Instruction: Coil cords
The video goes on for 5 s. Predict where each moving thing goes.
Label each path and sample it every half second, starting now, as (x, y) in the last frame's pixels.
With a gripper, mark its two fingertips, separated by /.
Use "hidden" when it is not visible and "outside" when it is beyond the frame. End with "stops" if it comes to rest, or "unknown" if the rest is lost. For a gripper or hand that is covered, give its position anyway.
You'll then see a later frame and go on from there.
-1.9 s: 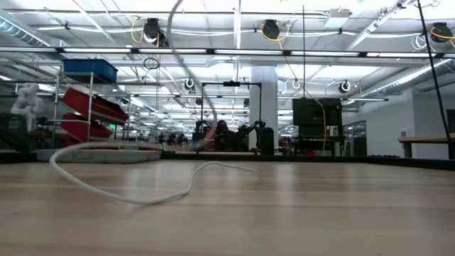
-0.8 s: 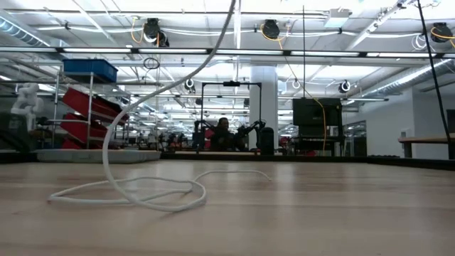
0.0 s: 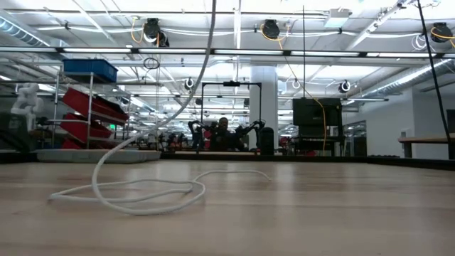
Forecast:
white cord: (152, 161) (151, 160) (157, 157) (164, 148) (164, 148) (168, 147) (172, 145) stops

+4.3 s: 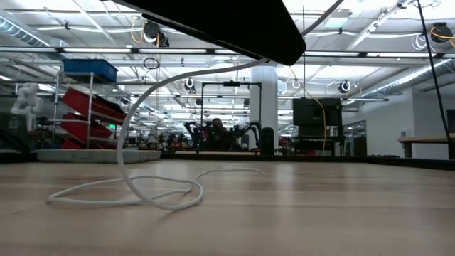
white cord: (174, 144) (174, 145) (174, 146) (171, 143) (138, 144) (100, 139) (99, 117) (113, 104) (110, 96) (139, 92) (136, 115)
left gripper: (299, 57)/(286, 54) (294, 61)/(283, 59) (289, 65)/(281, 64) (286, 38)/(278, 38) outside outside outside outside outside outside outside

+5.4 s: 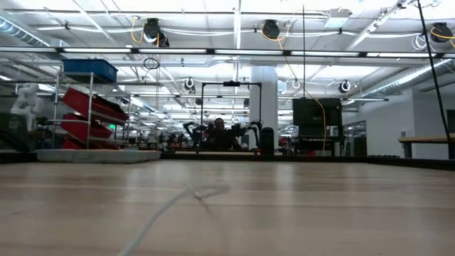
white cord: (167, 206) (152, 181) (124, 143) (138, 162) (135, 164) (166, 166) (181, 162) (182, 164) (191, 164) (198, 165) (199, 165)

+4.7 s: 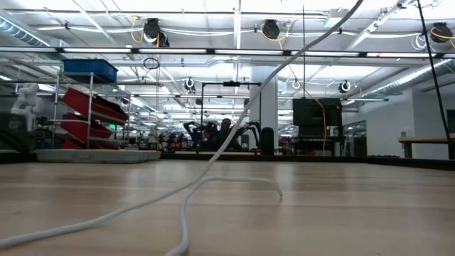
white cord: (199, 165) (199, 165) (188, 169) (146, 167) (166, 164) (139, 172) (163, 151) (219, 143) (223, 145) (217, 141) (214, 134)

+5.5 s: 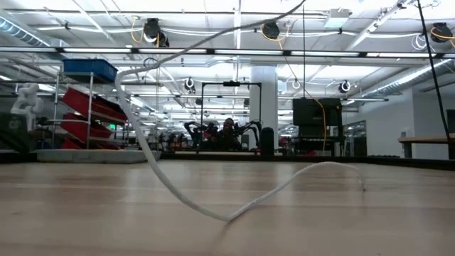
white cord: (210, 128) (284, 174) (291, 192) (301, 194) (323, 196) (378, 198) (402, 196) stops

